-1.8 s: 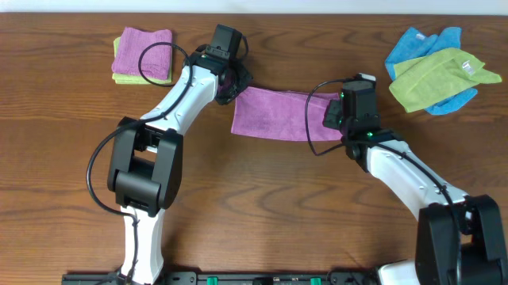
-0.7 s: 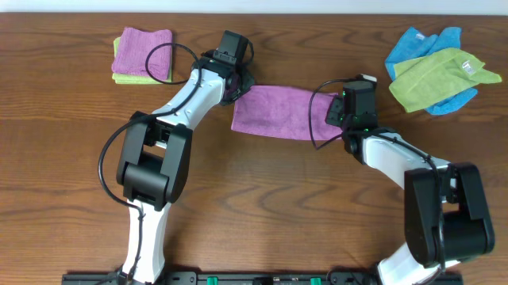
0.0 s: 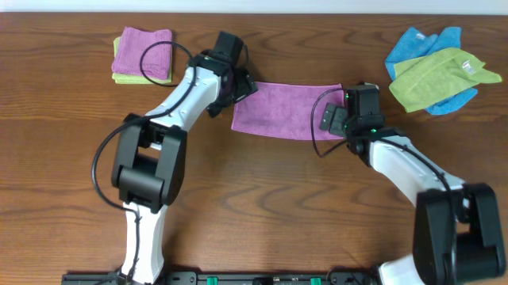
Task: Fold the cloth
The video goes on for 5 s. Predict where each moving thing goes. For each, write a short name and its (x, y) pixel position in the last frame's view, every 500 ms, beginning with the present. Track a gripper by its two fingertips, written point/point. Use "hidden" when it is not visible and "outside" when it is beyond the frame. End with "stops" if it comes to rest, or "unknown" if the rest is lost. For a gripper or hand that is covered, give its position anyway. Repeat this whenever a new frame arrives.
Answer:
purple cloth: (287, 112) (287, 112) (287, 112) (287, 112) (287, 113) (286, 115) (284, 112) (268, 112) (260, 111) (252, 111) (245, 109)
robot's left gripper: (222, 107)/(250, 90) (243, 106)/(272, 90) (245, 105)/(274, 89) (244, 109)/(272, 94) (243, 115)/(272, 101) (243, 116)/(272, 101) (242, 115)/(271, 101) (209, 105)/(236, 85) (193, 101)/(219, 80) (185, 106)/(214, 87) (175, 110)/(203, 91)
robot's right gripper: (329, 112)/(363, 121) (328, 122)/(362, 129) (325, 122)/(358, 129) (324, 114)/(356, 121) (318, 115)/(340, 119) (323, 120)/(326, 120) (323, 114)/(323, 114) (306, 110)/(306, 110) (299, 103)/(299, 103) (277, 105)/(277, 105) (268, 101)/(268, 101)

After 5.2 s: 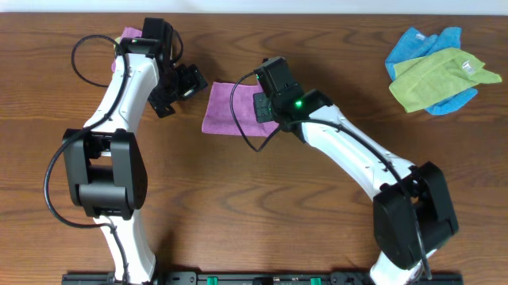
purple cloth: (242, 108) (244, 106) (247, 107) (260, 105) (264, 104) (257, 103) (247, 99) stops
robot's left gripper: (175, 110)/(203, 91) (174, 111)/(203, 91) (198, 110)/(228, 95) (211, 114)/(242, 102) (219, 116)/(249, 104) (205, 118)/(236, 106) (188, 118)/(218, 104) (188, 119)/(218, 105) (185, 121)/(216, 107) stops
robot's right gripper: (268, 101)/(268, 101) (276, 92)/(276, 92) (277, 91)/(277, 91) (306, 92)/(306, 92) (300, 93)/(300, 93) (285, 93)/(285, 93) (273, 90)/(273, 90) (244, 84)/(263, 84) (248, 104)/(282, 105) (253, 129)/(287, 113) (258, 113)/(286, 91)

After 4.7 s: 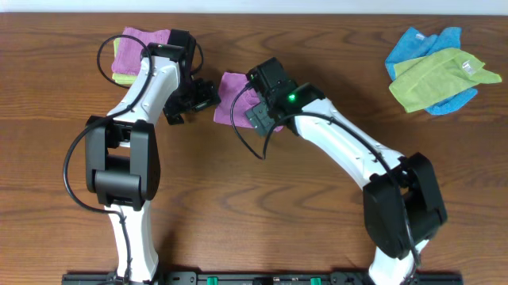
purple cloth: (248, 101) (248, 101) (248, 101) (247, 100) (243, 98) (241, 96) (237, 99) (231, 103) stops
robot's left gripper: (184, 121)/(215, 107) (183, 121)/(213, 107) (182, 120)/(213, 107) (182, 121)/(213, 108) (182, 121)/(213, 108) (182, 121)/(213, 108) (169, 124)/(200, 110) (130, 130)/(157, 109) (143, 128)/(170, 108) (199, 122)/(228, 108) (211, 103)/(239, 89)
robot's right gripper: (256, 119)/(287, 99) (259, 119)/(286, 97) (259, 113)/(269, 103) (267, 102)/(267, 102) (259, 82)/(259, 82) (248, 79)/(248, 79) (239, 86)/(239, 86) (213, 106)/(243, 84) (220, 107)/(255, 93) (264, 97)/(299, 103) (272, 92)/(309, 98)

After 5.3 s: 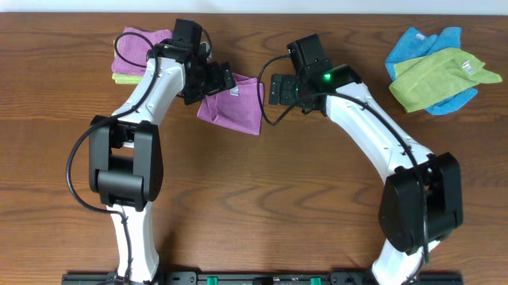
purple cloth: (231, 103) (231, 103) (237, 104) (251, 102) (255, 101) (224, 101) (221, 101) (226, 102) (231, 103) (249, 112) (269, 124)
robot's left gripper: (206, 96)/(235, 85) (204, 100)/(232, 90) (207, 102)/(237, 91) (231, 118)/(253, 112) (217, 114)/(246, 110) (170, 108)/(200, 98) (189, 98)/(219, 90) (200, 95)/(230, 89) (221, 103)/(241, 103) (245, 112)/(263, 115) (257, 121)/(288, 129)
robot's right gripper: (274, 91)/(310, 97) (274, 91)/(310, 97) (271, 95)/(307, 98) (289, 101)/(324, 108) (282, 100)/(315, 110) (256, 101)/(286, 121) (223, 100)/(253, 114) (252, 95)/(281, 114) (300, 65)/(334, 84) (319, 65)/(355, 84) (338, 72)/(372, 92)

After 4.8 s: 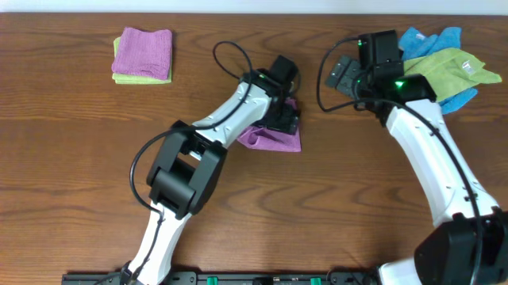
robot's left gripper: (262, 122)/(290, 130) (227, 90)/(260, 94) (174, 84)/(210, 87) (106, 81)/(145, 71) (102, 98)/(143, 89) (91, 167)/(139, 153) (113, 220)/(155, 202) stops
robot's right gripper: (336, 71)/(371, 91) (333, 73)/(367, 93) (289, 94)/(316, 114) (262, 166)/(295, 165) (274, 147)/(302, 119) (272, 147)/(296, 116) (253, 163)/(273, 129) (251, 146)/(264, 122) (257, 141)/(272, 117) (252, 146)/(265, 124) (259, 141)/(263, 133)

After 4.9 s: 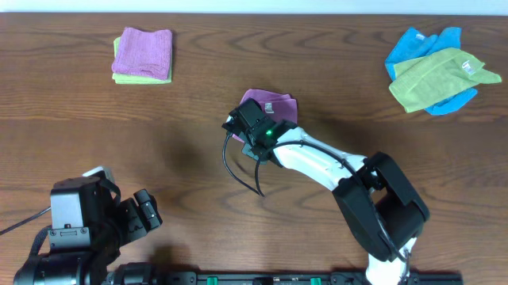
purple cloth: (267, 121) (264, 120) (257, 114) (256, 112) (250, 108) (243, 104) (242, 105) (241, 106) stops
robot's right gripper: (257, 143)/(262, 135) (258, 133)/(258, 133) (255, 116)/(255, 116) (270, 102)/(270, 102) (267, 106)/(267, 106) (247, 102)/(247, 102) (220, 112)/(245, 98) (216, 113)/(249, 96) (222, 74)/(252, 78) (216, 87)/(245, 95) (227, 106)/(256, 112)

